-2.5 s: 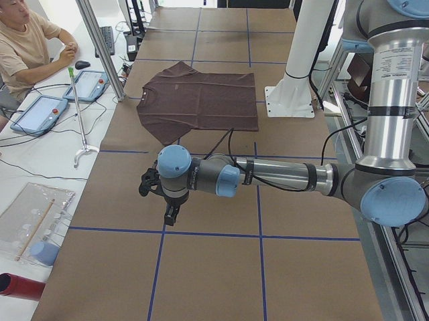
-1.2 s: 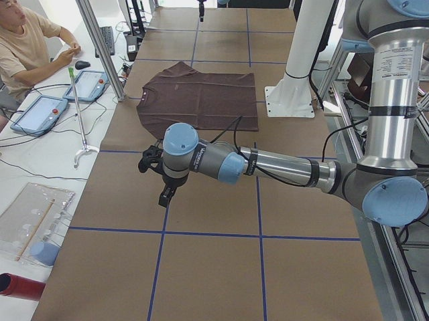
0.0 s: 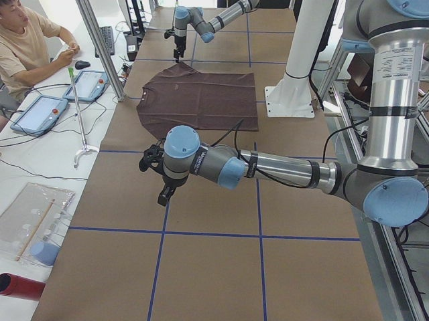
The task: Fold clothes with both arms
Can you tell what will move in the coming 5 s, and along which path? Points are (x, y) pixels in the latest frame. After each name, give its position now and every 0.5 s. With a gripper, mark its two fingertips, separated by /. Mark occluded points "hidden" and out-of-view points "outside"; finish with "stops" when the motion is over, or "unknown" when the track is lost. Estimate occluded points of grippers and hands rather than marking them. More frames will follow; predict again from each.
robot's left gripper: (165, 201)/(178, 180) (165, 201)/(178, 180) (165, 203)/(178, 182) (165, 201)/(178, 180) (164, 198)/(177, 178) (162, 193)/(176, 173) (163, 170)/(171, 150) (163, 146)/(166, 129) (162, 149)/(163, 137) (165, 148)/(166, 140) (163, 148)/(164, 141)
robot's right gripper: (178, 62)/(182, 58) (180, 63)/(183, 60) (181, 62)/(181, 62) (175, 65)/(175, 65) (171, 73)/(171, 73) (166, 75)/(169, 72) (173, 69)/(180, 64) (185, 60)/(190, 57) (188, 57)/(193, 54) stops

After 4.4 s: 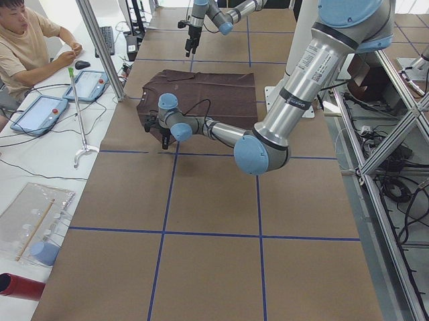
robot's left gripper: (165, 149)/(166, 140) (163, 148)/(164, 141) (163, 145)/(163, 143) (162, 138)/(162, 138) (162, 143)/(163, 140) (163, 148)/(164, 140) (164, 148)/(165, 141) (165, 143)/(165, 141) (166, 128)/(166, 128) (170, 117)/(170, 117) (169, 113)/(169, 113)

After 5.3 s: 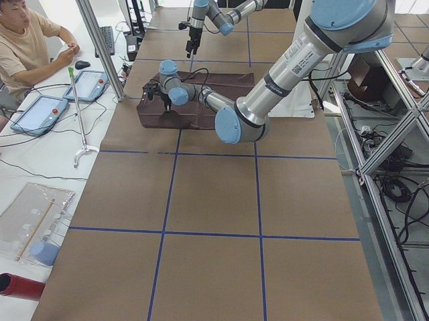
robot's left gripper: (168, 112)/(168, 112) (167, 114)/(167, 106) (177, 113)/(177, 103) (183, 113)/(182, 102) (183, 113)/(183, 102) (183, 113)/(183, 102) (183, 114)/(183, 103) (198, 111)/(196, 100) (236, 120)/(233, 109) (251, 129)/(247, 119) (255, 131)/(251, 123)
robot's right gripper: (189, 58)/(194, 55) (191, 59)/(197, 56) (217, 69)/(223, 65) (243, 72)/(249, 67) (250, 74)/(256, 69) (251, 75)/(256, 72) (253, 74)/(253, 74) stops

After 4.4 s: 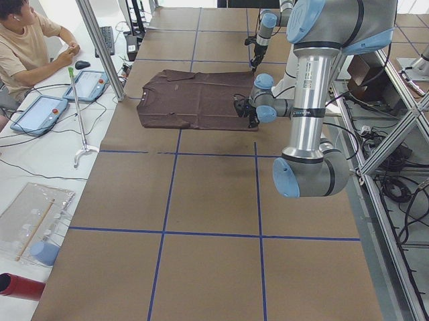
dark brown T-shirt: (198, 101) (198, 101) (198, 101) (198, 100) (198, 100) (198, 100) (196, 101) (193, 102) (189, 102) (184, 102) (183, 102)
robot's left gripper: (249, 127)/(245, 118) (254, 131)/(250, 122) (257, 131)/(254, 124) (258, 131)/(255, 125) (257, 126)/(256, 126) (263, 115)/(263, 115) (265, 100)/(265, 100) (222, 99)/(222, 99) (186, 112)/(186, 112) (172, 121)/(172, 121) (166, 120)/(166, 120)
robot's right gripper: (254, 71)/(254, 71) (253, 71)/(254, 71) (253, 71)/(253, 71) (253, 71)/(253, 71) (252, 71)/(253, 71) (255, 66)/(255, 66) (252, 57)/(252, 57) (225, 58)/(225, 58) (193, 61)/(193, 61) (179, 66)/(179, 66) (173, 66)/(173, 65)

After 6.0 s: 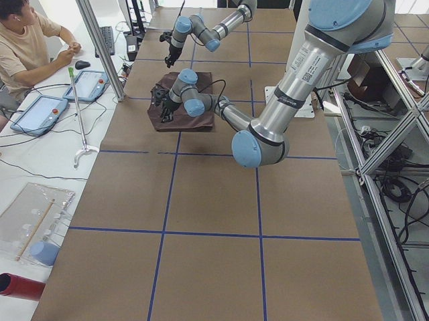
dark brown T-shirt: (182, 102) (182, 102) (182, 102) (182, 102) (182, 102) (182, 102) (182, 102) (199, 97) (217, 93) (232, 90) (239, 88)
robot's left gripper: (162, 122)/(161, 117) (160, 120)/(160, 114) (165, 120)/(164, 114) (166, 121)/(165, 115) (166, 121)/(165, 115) (166, 121)/(165, 115) (166, 121)/(165, 115) (166, 119)/(165, 114) (167, 116)/(167, 110) (185, 111)/(184, 104) (222, 113)/(219, 104)
robot's right gripper: (169, 67)/(172, 65) (174, 68)/(177, 66) (197, 69)/(201, 68) (206, 72)/(210, 71) (208, 74)/(212, 72) (208, 74)/(212, 72) (211, 74)/(211, 74) (226, 69)/(226, 68) (268, 64)/(268, 64) (272, 65)/(276, 62) (245, 61)/(254, 57)

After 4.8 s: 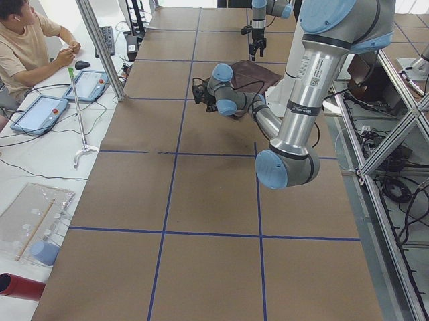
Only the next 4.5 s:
dark brown T-shirt: (240, 88) (238, 88) (238, 88) (238, 88) (236, 89) (233, 90) (224, 94) (210, 100) (197, 105) (197, 105)
robot's left gripper: (207, 111)/(205, 103) (234, 115)/(231, 107) (238, 118)/(235, 111) (239, 119)/(236, 113) (235, 118)/(234, 117) (229, 117)/(229, 117) (196, 115)/(196, 115) (159, 113)/(159, 113) (147, 116)/(147, 113) (158, 114)/(157, 107)
robot's right gripper: (255, 61)/(261, 58) (240, 61)/(249, 58) (239, 61)/(248, 58) (239, 60)/(247, 57) (239, 60)/(247, 57) (238, 60)/(247, 57) (236, 60)/(245, 58) (232, 59)/(241, 58) (228, 62)/(237, 62) (226, 74)/(235, 72)

